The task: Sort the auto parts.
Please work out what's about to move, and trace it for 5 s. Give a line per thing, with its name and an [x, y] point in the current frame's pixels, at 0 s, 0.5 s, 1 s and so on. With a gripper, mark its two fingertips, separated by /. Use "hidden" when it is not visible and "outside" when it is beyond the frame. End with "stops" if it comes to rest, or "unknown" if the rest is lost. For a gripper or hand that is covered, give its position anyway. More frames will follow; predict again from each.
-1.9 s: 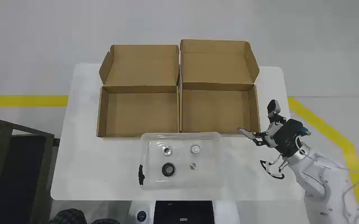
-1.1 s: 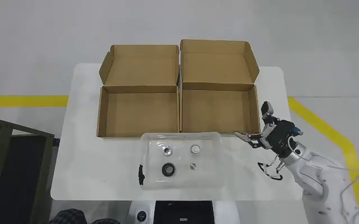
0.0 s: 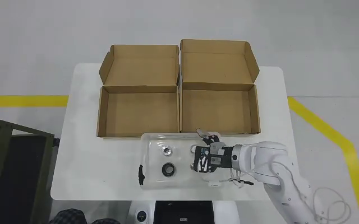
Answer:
small white bottle: [195, 149] [195, 149] [195, 149] [195, 149] [195, 149] [190, 146] [185, 142] [199, 120] [220, 108] [214, 103] [208, 98]
robot's right gripper: [193, 171]/[197, 131] [192, 176]/[194, 136] [192, 172]/[195, 138] [192, 165]/[195, 138] [191, 157]/[192, 142] [187, 158]/[187, 147] [181, 148]/[183, 136] [194, 125]/[197, 113] [216, 111]/[219, 100] [212, 108]/[217, 97] [198, 104]/[203, 94]

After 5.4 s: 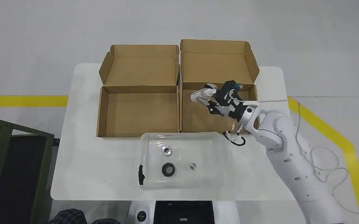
small white bottle: [203, 95] [199, 94] [195, 95] stops
robot's right gripper: [197, 97]/[203, 89] [193, 95]/[198, 88] [190, 97]/[195, 90] [187, 101]/[199, 84] [188, 124]/[204, 91] [186, 163]/[191, 125] [188, 173]/[189, 139] [191, 175]/[193, 146] [192, 171]/[193, 152] [190, 168]/[190, 163] [185, 163]/[185, 158]

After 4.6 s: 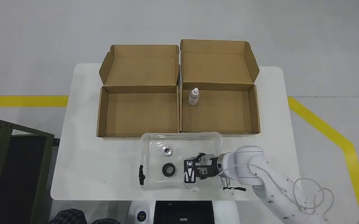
metal pin with yellowish base: hidden hidden [191, 145] [199, 134] [202, 126] [204, 119] [206, 112] [207, 108] hidden hidden hidden
robot's right gripper: [188, 168]/[188, 164] [184, 163]/[184, 157] [188, 146]/[189, 140] [195, 136]/[196, 130] [200, 129]/[201, 123] [201, 117]/[203, 113] [203, 108]/[205, 104] [203, 108]/[205, 104] [201, 110]/[203, 106] [198, 112]/[203, 104] [198, 113]/[206, 99]

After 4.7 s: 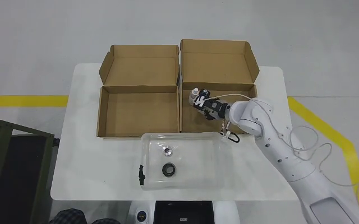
silver metal bushing: [167, 151] [167, 151] [167, 151] hidden hidden hidden hidden hidden [162, 151] [178, 136] [191, 126]
robot's right gripper: [198, 112]/[204, 101] [194, 119]/[202, 102] [174, 148]/[178, 129] [166, 157]/[167, 138] [165, 158]/[165, 140] [165, 157]/[166, 140] [165, 158]/[165, 142] [161, 157]/[161, 147] [159, 157]/[160, 145] [174, 141]/[177, 129] [188, 129]/[191, 118]

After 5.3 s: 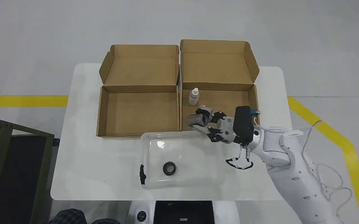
silver metal bushing: [197, 120] [197, 118] [181, 116] hidden hidden hidden hidden hidden hidden hidden hidden
robot's right gripper: [192, 125]/[195, 113] [191, 123]/[195, 112] [175, 120]/[179, 110] [163, 109]/[167, 99] [159, 104]/[162, 95] [158, 104]/[162, 95] [158, 104]/[161, 96] [157, 107]/[162, 96] [150, 107]/[155, 92] [150, 135]/[153, 116] [157, 163]/[157, 142]

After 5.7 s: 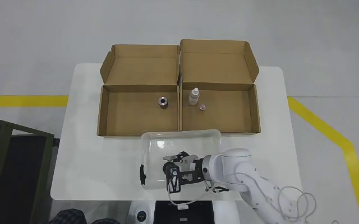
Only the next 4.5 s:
black ring bearing: [169, 169] [169, 169] [169, 169] [168, 168] [164, 166] [165, 162] [171, 153] [175, 145] [178, 138] [179, 135]
robot's right gripper: [167, 177]/[166, 156] [171, 179]/[169, 156] [170, 178]/[168, 154] [166, 179]/[164, 158] [163, 176]/[162, 160] [163, 172]/[162, 154] [168, 161]/[169, 143] [171, 155]/[173, 135] [173, 148]/[176, 128] [174, 144]/[177, 124]

